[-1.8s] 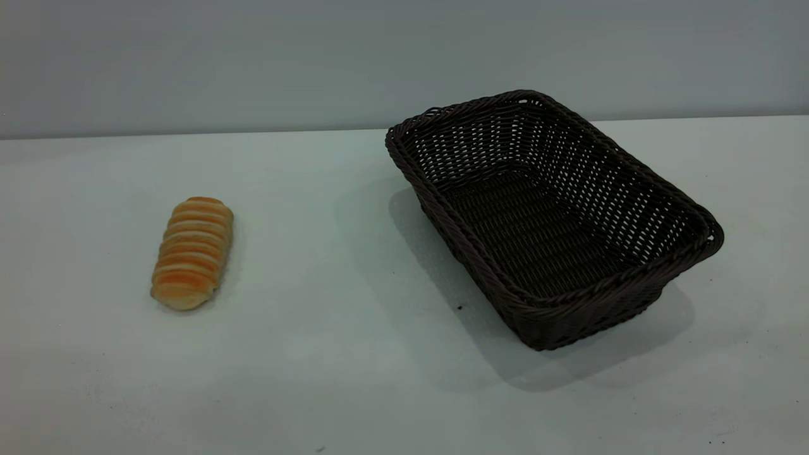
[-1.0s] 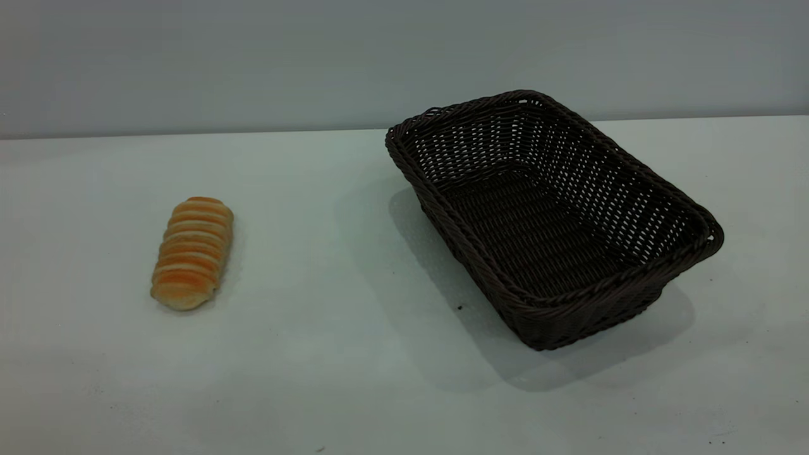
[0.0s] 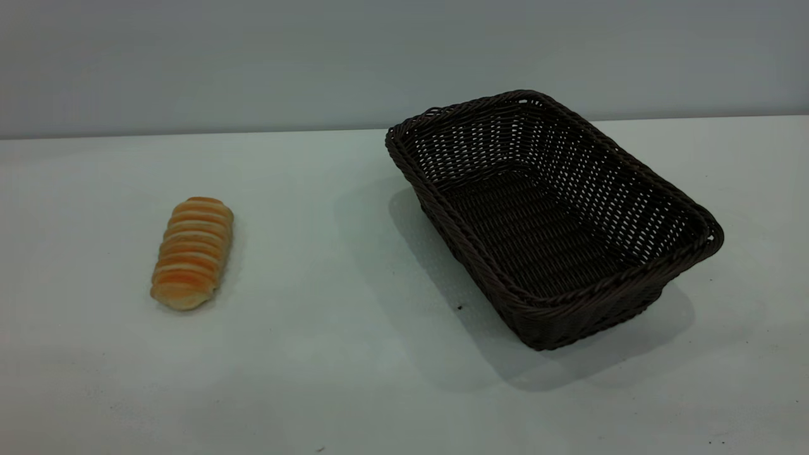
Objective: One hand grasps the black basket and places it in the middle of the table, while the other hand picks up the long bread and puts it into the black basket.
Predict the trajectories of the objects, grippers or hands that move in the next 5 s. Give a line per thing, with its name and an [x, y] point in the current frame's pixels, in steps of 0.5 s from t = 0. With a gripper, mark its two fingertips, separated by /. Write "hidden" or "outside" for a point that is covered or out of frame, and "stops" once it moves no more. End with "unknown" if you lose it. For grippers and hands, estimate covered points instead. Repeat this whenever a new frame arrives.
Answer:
black wicker basket: [552, 217] [552, 217] [552, 217] [552, 217] [552, 217] [551, 216] [547, 212] [534, 217] [445, 217] [414, 254] [411, 279]
robot's right gripper: outside outside outside [756, 272]/outside [625, 286]/[682, 308] [613, 252]/[664, 285] [647, 259]/[693, 297] [638, 271]/[666, 293] [585, 246]/[594, 251] [548, 243]/[557, 246] [534, 261]/[544, 264]

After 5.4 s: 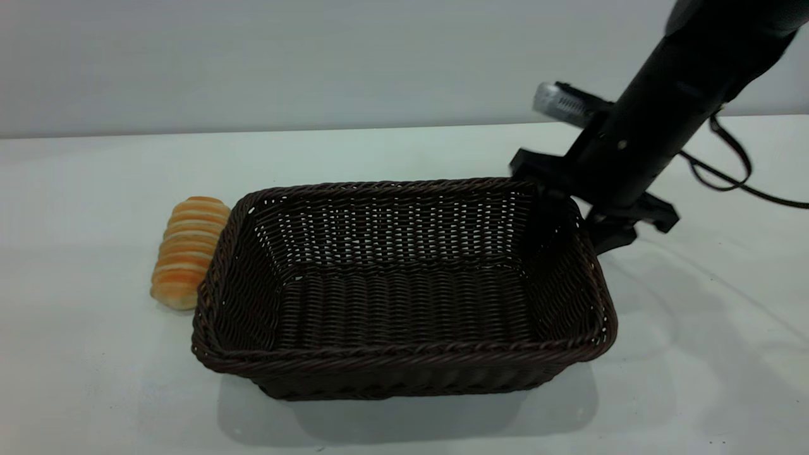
long ridged bread: [192, 253] [192, 253] [192, 253] [192, 253] [192, 253] [192, 253] [194, 235] [203, 162] [225, 132] [286, 240] [319, 296]
robot's left gripper: outside outside outside outside [54, 182]/[101, 189] [135, 211]/[177, 208] [172, 252]/[208, 247] [180, 228]/[185, 227] [247, 117]/[251, 117] [354, 209]/[368, 212] [219, 124]/[258, 138]
robot's right gripper: [527, 248]/[564, 261] [637, 121]/[678, 147] outside outside outside stops

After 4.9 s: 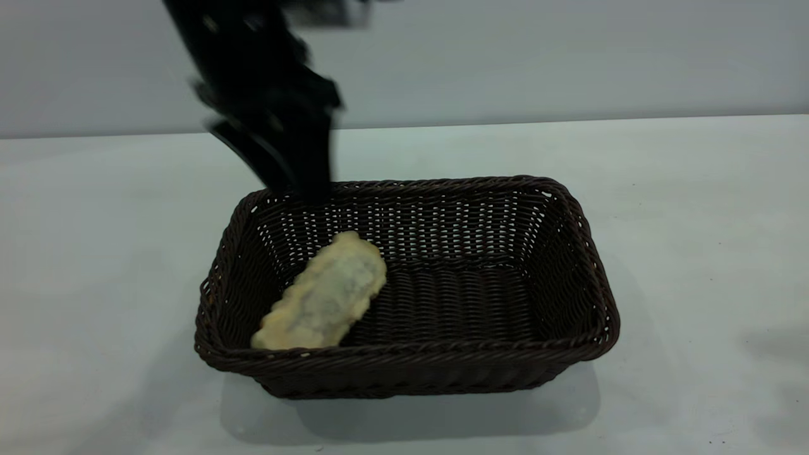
robot's left gripper: [286, 185]/[320, 196] outside outside outside outside outside outside outside outside outside outside

